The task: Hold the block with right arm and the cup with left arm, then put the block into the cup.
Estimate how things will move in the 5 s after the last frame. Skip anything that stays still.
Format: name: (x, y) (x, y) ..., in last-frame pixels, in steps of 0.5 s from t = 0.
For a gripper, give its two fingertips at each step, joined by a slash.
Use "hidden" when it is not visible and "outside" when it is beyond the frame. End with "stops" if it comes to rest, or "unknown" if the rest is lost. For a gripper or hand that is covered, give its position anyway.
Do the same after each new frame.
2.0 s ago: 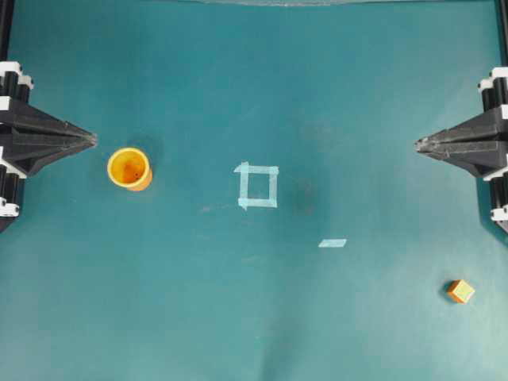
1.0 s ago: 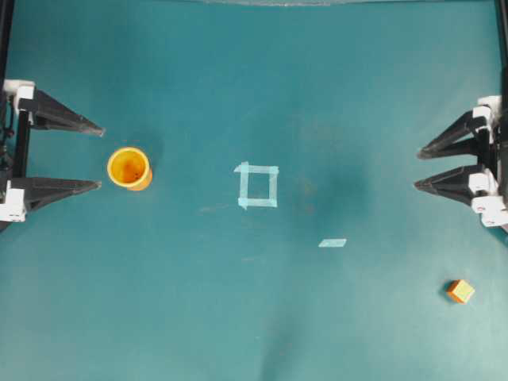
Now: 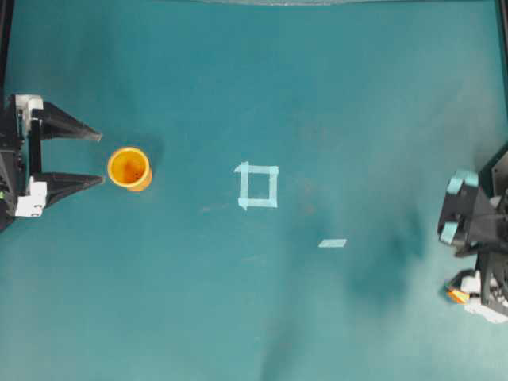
orange plastic cup: (130, 169) (130, 169) (130, 169) (133, 169) (139, 170) (145, 171) (158, 169) (158, 176) (188, 184) (219, 193) (247, 194)
small orange block: (460, 291) (460, 291) (460, 291) (460, 291) (460, 289) (460, 287) (459, 285) (459, 286) (412, 244) (365, 202) (307, 169)
robot's left gripper: (99, 132)/(102, 184) (104, 138)/(108, 188) (108, 153)/(112, 200) (137, 157)/(143, 203) (152, 166)/(157, 200) (159, 165)/(163, 199) (172, 162)/(176, 197) (173, 168)/(176, 203) (206, 189)/(207, 226) (229, 190)/(230, 227) (265, 186)/(264, 225)
robot's right gripper: (452, 297)/(462, 250) (454, 315)/(470, 270) (459, 321)/(480, 277) (458, 321)/(478, 277) (455, 317)/(476, 275) (450, 298)/(475, 257) (445, 303)/(468, 263) (447, 298)/(469, 266) (431, 292)/(446, 260) (365, 231)/(379, 195) (299, 185)/(312, 145)

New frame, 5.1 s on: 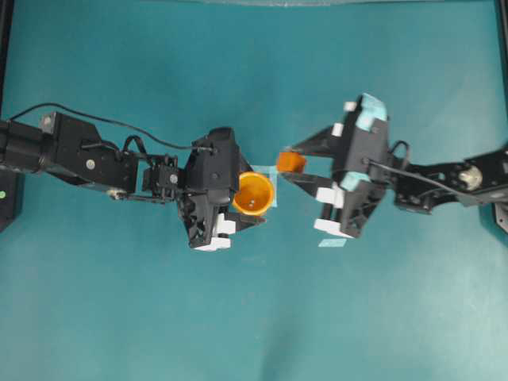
small orange block: (291, 163) (253, 163) (252, 175) (252, 183) (252, 187) stops
robot's right gripper: (283, 184)/(294, 143) (244, 184)/(253, 141) (243, 197)/(249, 154) (243, 200)/(250, 150) stops

